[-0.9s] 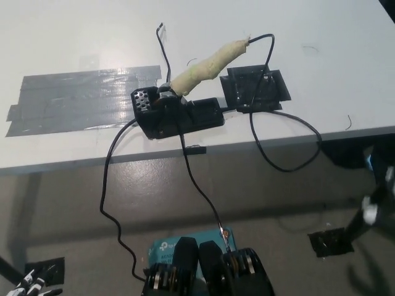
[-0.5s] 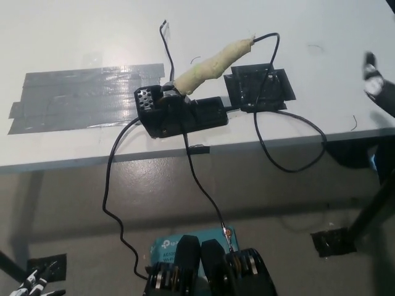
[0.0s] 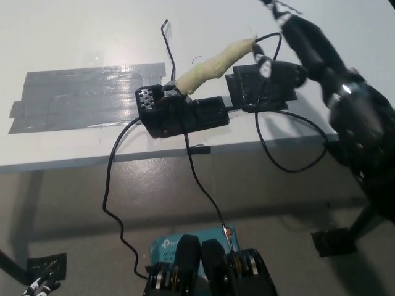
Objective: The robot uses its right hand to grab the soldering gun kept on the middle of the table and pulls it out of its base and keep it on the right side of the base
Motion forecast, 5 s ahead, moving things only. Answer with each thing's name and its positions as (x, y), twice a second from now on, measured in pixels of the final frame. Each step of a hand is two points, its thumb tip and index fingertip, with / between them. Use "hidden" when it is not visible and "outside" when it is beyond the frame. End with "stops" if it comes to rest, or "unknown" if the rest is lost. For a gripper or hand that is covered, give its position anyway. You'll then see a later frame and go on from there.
soldering iron with yellow taped handle: (210, 67) (210, 67) (212, 68) (212, 67) (212, 70) (216, 73) (226, 70) hidden hidden (316, 67) (285, 111)
right robot hand: (255, 45)/(254, 0) (214, 49)/(189, 4) (222, 78)/(193, 41) (229, 97)/(194, 61) (220, 93)/(184, 59) (216, 92)/(194, 72) (225, 88)/(206, 72) (318, 3)/(310, 0) (327, 5)/(321, 0) (305, 85)/(303, 58) (277, 119)/(278, 94)
left robot hand: (60, 284)/(56, 262) (63, 285)/(56, 261) (66, 287)/(58, 261) (72, 291)/(64, 274) (79, 292)/(70, 279) (81, 293)/(73, 278) (79, 292)/(73, 278) (78, 291)/(72, 276) (78, 292)/(72, 277) (79, 291)/(73, 277) (81, 289)/(77, 275)

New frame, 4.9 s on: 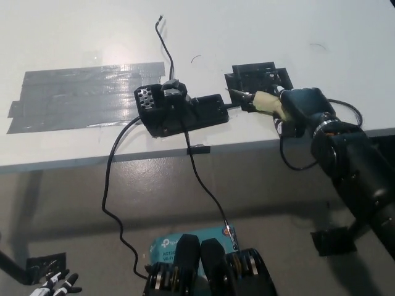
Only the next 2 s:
right robot hand: (276, 117)/(276, 94) (284, 126)/(283, 94) (290, 113)/(289, 57) (289, 73)/(303, 2) (372, 208)/(394, 197)

